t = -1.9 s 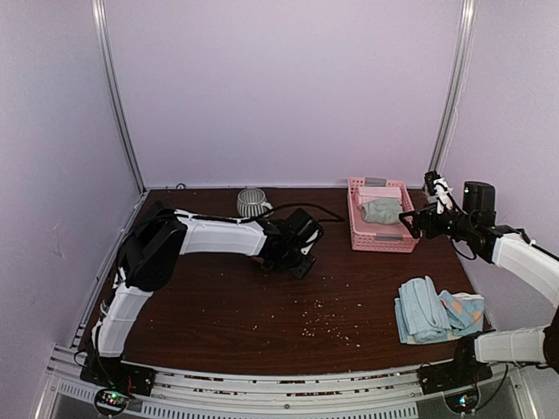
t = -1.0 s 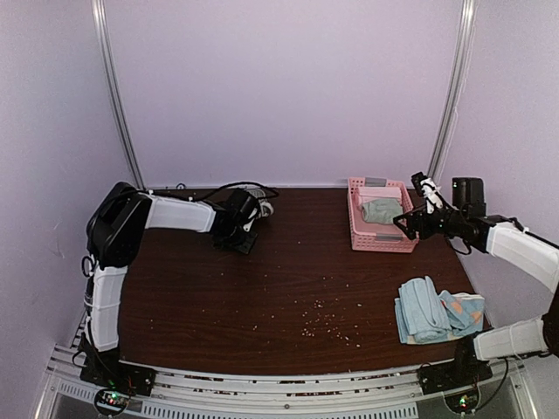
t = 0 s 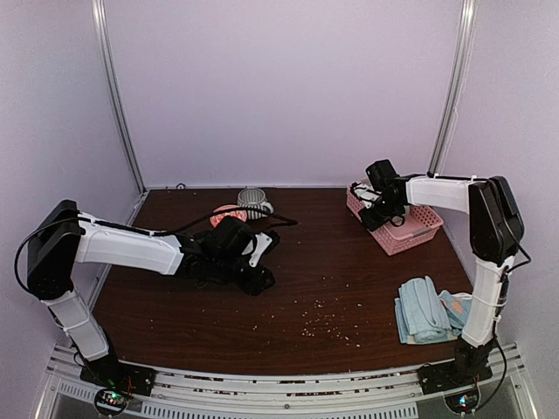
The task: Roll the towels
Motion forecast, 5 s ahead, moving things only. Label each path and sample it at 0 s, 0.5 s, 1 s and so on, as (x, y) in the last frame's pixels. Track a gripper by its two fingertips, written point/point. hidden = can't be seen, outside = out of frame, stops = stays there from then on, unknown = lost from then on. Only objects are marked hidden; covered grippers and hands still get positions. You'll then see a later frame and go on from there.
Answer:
light blue towel: (422, 310) (422, 310) (422, 310) (421, 311) (421, 311) (421, 311) (421, 311) (420, 304) (371, 281) (308, 260) (267, 257)
robot's left gripper: (262, 274)/(273, 282) (256, 272)/(272, 284) (261, 275)/(277, 286) (266, 283)/(282, 293) (267, 282)/(283, 293) (262, 285)/(278, 297) (267, 284)/(283, 296) (264, 284)/(280, 296) (232, 266)/(252, 275) (178, 245)/(202, 248) (171, 243)/(197, 247)
robot's right gripper: (363, 225)/(370, 220) (372, 210)/(387, 194) (435, 286)/(449, 271) (429, 294)/(440, 285) (426, 291)/(429, 287) (423, 279)/(434, 269) (425, 284)/(431, 280) (430, 275)/(430, 274) (362, 204)/(362, 204) (299, 75)/(299, 75) (350, 235)/(352, 231)

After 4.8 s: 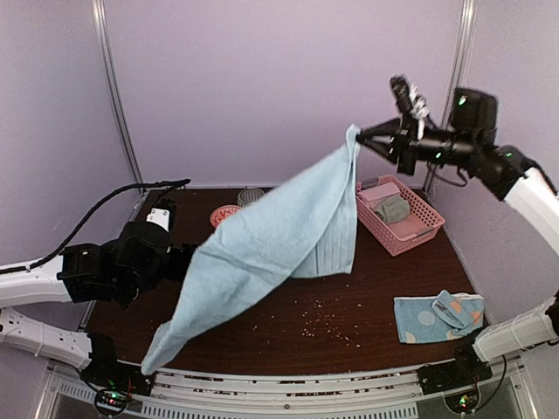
light blue towel: (266, 246) (270, 279) (274, 313) (276, 332) (282, 322) (280, 297) (268, 281) stops
robot's left gripper: (171, 243)/(197, 247) (223, 259)/(239, 270) (241, 382)/(246, 404) (230, 378)/(233, 387) (225, 349)/(225, 349) (222, 289)/(222, 289) (207, 257)/(214, 259) (216, 244)/(224, 248) (214, 272)/(229, 278) (214, 274)/(228, 279) (207, 261)/(214, 263)
robot's right gripper: (355, 138)/(355, 137) (377, 265)/(383, 248) (359, 275)/(365, 259) (355, 286)/(360, 276) (371, 256)/(371, 256) (384, 250)/(384, 249) (338, 239)/(341, 237) (355, 241)/(365, 233) (344, 289)/(349, 278) (341, 298)/(346, 287) (342, 297)/(347, 286)

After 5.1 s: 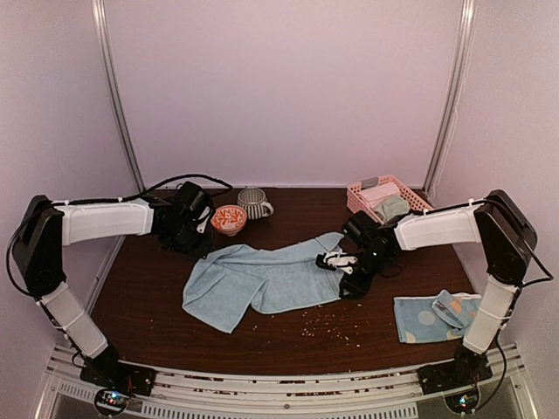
light blue towel: (268, 279) (268, 279) (268, 279) (268, 279) (267, 279) (269, 279) (280, 291) (286, 299) stops
robot's left gripper: (202, 250)/(205, 251) (213, 263)/(225, 269) (219, 268)/(231, 274) (216, 271)/(227, 278) (200, 260)/(203, 261) (193, 245)/(194, 245) (180, 252)/(180, 252) (178, 259)/(178, 260) (183, 261)/(184, 261) stops
robot's right gripper: (343, 296)/(347, 286) (344, 296)/(349, 286) (344, 296)/(349, 286) (344, 296)/(349, 286) (345, 295)/(349, 287) (354, 296)/(356, 291) (397, 314)/(397, 304) (388, 273)/(392, 261) (381, 274)/(378, 254) (370, 272)/(367, 255) (360, 246)/(360, 245)

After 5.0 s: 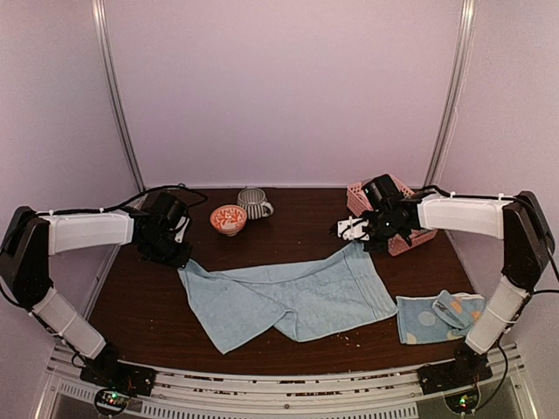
light blue towel: (287, 297) (260, 230) (259, 236) (272, 287) (275, 292) (275, 292) (275, 293) (276, 301) stops
robot's left gripper: (182, 260)/(182, 261) (156, 200)/(156, 200) (133, 201)/(133, 201) (174, 217)/(174, 217) (170, 228)/(185, 231) (184, 294)/(184, 294) (182, 322)/(182, 322) (176, 330)/(176, 330) (171, 301)/(180, 302) (169, 253)/(186, 253) (165, 251)/(181, 251)
robot's right gripper: (360, 241)/(360, 240) (381, 177)/(381, 176) (406, 207)/(406, 206) (378, 224)/(379, 223) (367, 227)/(374, 222) (378, 299)/(379, 293) (384, 308)/(384, 304) (394, 320)/(394, 316) (386, 303)/(386, 290) (379, 255)/(386, 249) (368, 252)/(376, 248)

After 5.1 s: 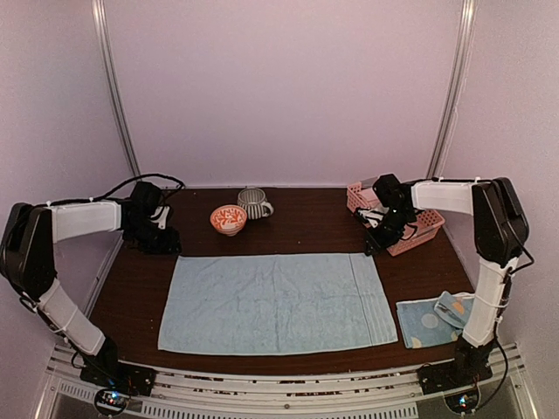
light blue towel: (277, 305) (277, 305) (277, 305) (277, 305) (277, 305) (258, 302) (258, 302) (258, 302) (258, 302) (260, 296) (265, 280)
robot's left gripper: (165, 251)/(181, 251) (163, 254)/(178, 254) (165, 259)/(180, 257) (173, 261)/(181, 259) (183, 257)/(184, 257) (159, 262)/(159, 262) (158, 262)/(158, 262) (158, 262)/(158, 262) (158, 262)/(158, 262) (157, 261)/(157, 261) (158, 237)/(158, 237)
robot's right gripper: (366, 253)/(375, 248) (364, 252)/(374, 247) (363, 248)/(371, 245) (365, 241)/(374, 237) (369, 243)/(377, 239) (364, 244)/(371, 241) (342, 238)/(350, 235) (338, 242)/(346, 240) (339, 244)/(344, 242) (341, 246)/(341, 246) (355, 210)/(356, 210)

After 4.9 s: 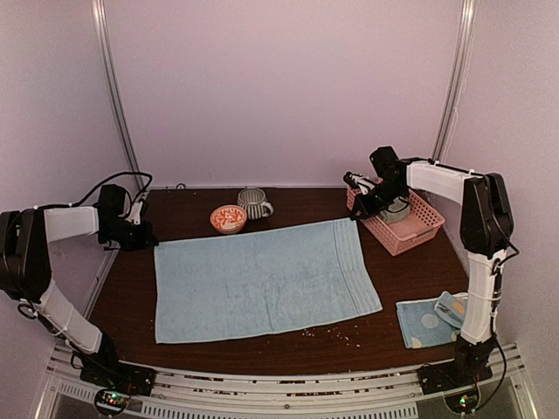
light blue towel: (264, 282) (268, 273) (270, 277) (271, 286) (271, 296) (274, 298) (277, 303) stops
robot's left gripper: (157, 243)/(157, 243) (158, 231)/(158, 231) (156, 244)/(156, 244) (154, 264)/(154, 264) (155, 282)/(155, 282) (160, 297)/(160, 297) (163, 310)/(164, 310) (161, 311)/(166, 310) (166, 271)/(167, 271) (180, 276)/(180, 276) (185, 296)/(185, 296)
robot's right gripper: (353, 217)/(353, 217) (360, 209)/(360, 209) (371, 217)/(372, 217) (378, 245)/(378, 245) (379, 263)/(379, 263) (381, 278)/(381, 277) (386, 297)/(386, 297) (392, 306)/(392, 302) (384, 275)/(387, 266) (371, 272)/(374, 268) (370, 276)/(373, 273)

